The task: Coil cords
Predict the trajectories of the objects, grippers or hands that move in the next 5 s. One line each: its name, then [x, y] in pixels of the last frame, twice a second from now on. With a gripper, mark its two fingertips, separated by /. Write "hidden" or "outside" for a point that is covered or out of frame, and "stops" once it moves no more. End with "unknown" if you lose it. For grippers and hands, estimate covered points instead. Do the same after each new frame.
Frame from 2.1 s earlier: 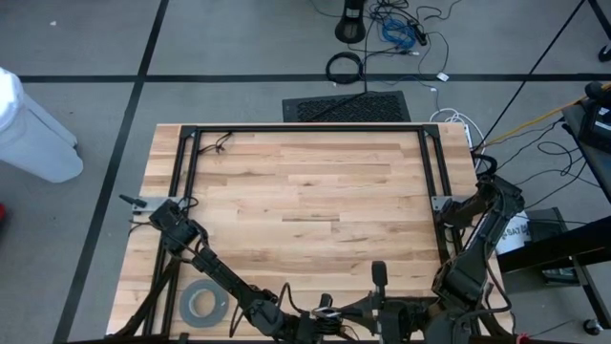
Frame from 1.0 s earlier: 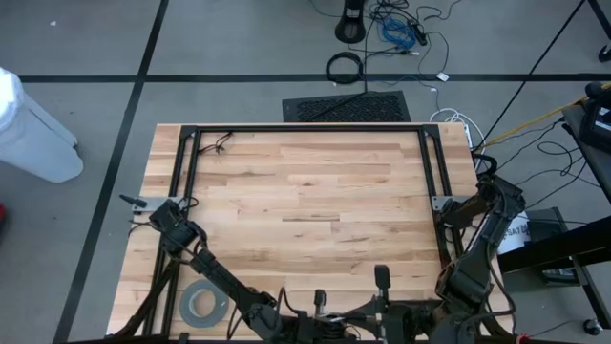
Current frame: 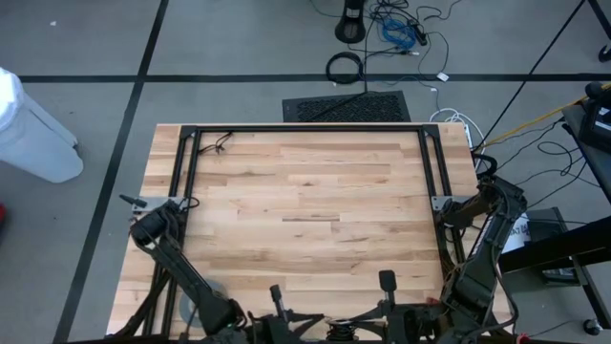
black wire spool: [341, 331] [336, 319] [322, 298] [315, 289] [315, 289] [316, 289] [317, 289] [321, 293] [324, 299] stops
robot's left gripper: [324, 318]/[324, 318] [316, 315]/[316, 315] [310, 309]/[310, 309] [311, 305]/[311, 305] [313, 301]/[313, 301] [312, 299]/[314, 303] [308, 311]/[311, 321] [301, 315]/[304, 327] [308, 309]/[313, 323] [312, 304]/[317, 323] [318, 309]/[321, 319]
robot's right gripper: [350, 321]/[350, 321] [347, 307]/[347, 307] [331, 286]/[331, 286] [325, 278]/[325, 278] [325, 278]/[325, 278] [325, 278]/[325, 278] [326, 278]/[326, 278] [329, 281]/[329, 281] [333, 290]/[333, 290] stops

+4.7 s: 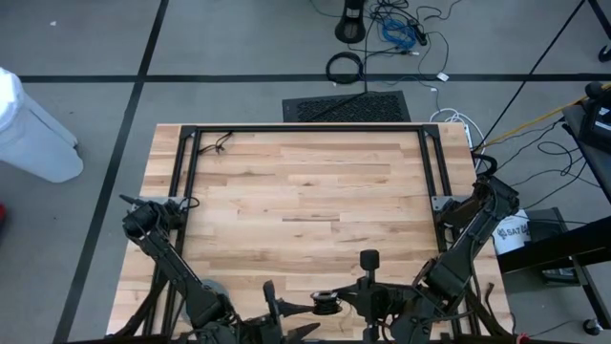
black wire spool: [326, 303] [326, 302] [327, 301] [321, 279] [315, 258] [309, 234] [308, 216] [308, 215] [308, 224] stops
robot's left gripper: [316, 310]/[319, 325] [321, 306]/[323, 314] [322, 309]/[323, 310] [312, 307]/[312, 308] [313, 277]/[313, 277] [311, 239]/[312, 239] [310, 224]/[310, 224] [310, 218]/[310, 218] [310, 229]/[310, 230] stops
robot's right gripper: [333, 290]/[333, 290] [333, 290]/[333, 290] [334, 290]/[334, 290] [350, 285]/[350, 280] [371, 310]/[370, 305] [382, 324]/[381, 319] stops

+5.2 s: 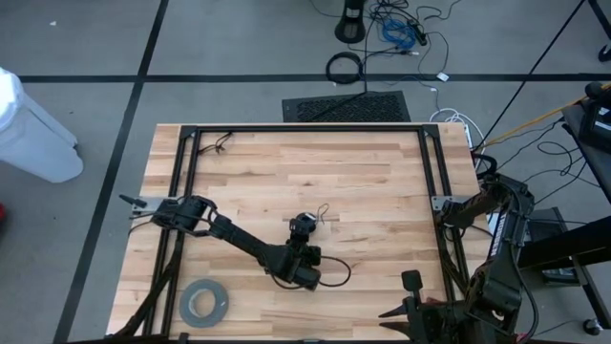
robot's left gripper: [307, 228]/[307, 231] [310, 234]/[309, 241] [307, 242]/[307, 250] [302, 255]/[304, 266] [293, 275]/[293, 276] [305, 253]/[305, 253] [305, 234]/[305, 234] [317, 225]/[317, 225] [303, 207]/[303, 207] [291, 206]/[291, 206] [281, 206]/[281, 206]
robot's right gripper: [381, 322]/[380, 317] [381, 322]/[380, 317] [381, 322]/[380, 317] [380, 320]/[379, 315] [372, 308]/[372, 307] [387, 270]/[387, 270] [393, 250]/[393, 250] [392, 235]/[392, 235] [388, 231]/[388, 231] [382, 235]/[382, 235] [381, 235]/[381, 235]

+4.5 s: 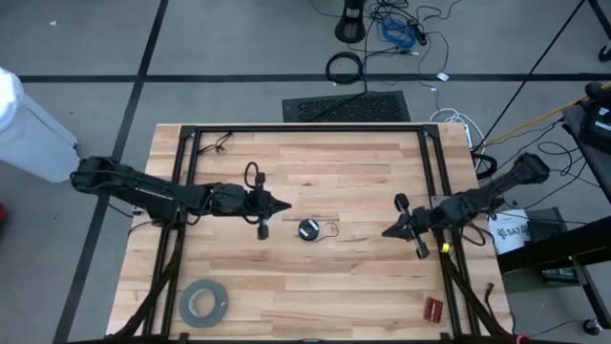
robot's left gripper: [291, 206]/[291, 206] [281, 206]/[281, 206] [262, 204]/[262, 204] [254, 206]/[254, 206] [249, 204]/[249, 204] [247, 204]/[247, 205] [244, 204]/[244, 204] [239, 204]/[239, 204] stops
robot's right gripper: [382, 235]/[382, 235] [381, 235]/[381, 235] [381, 235]/[381, 235] [380, 234]/[380, 234] [382, 228]/[382, 228] [382, 218]/[382, 218] [382, 210]/[382, 210] stops

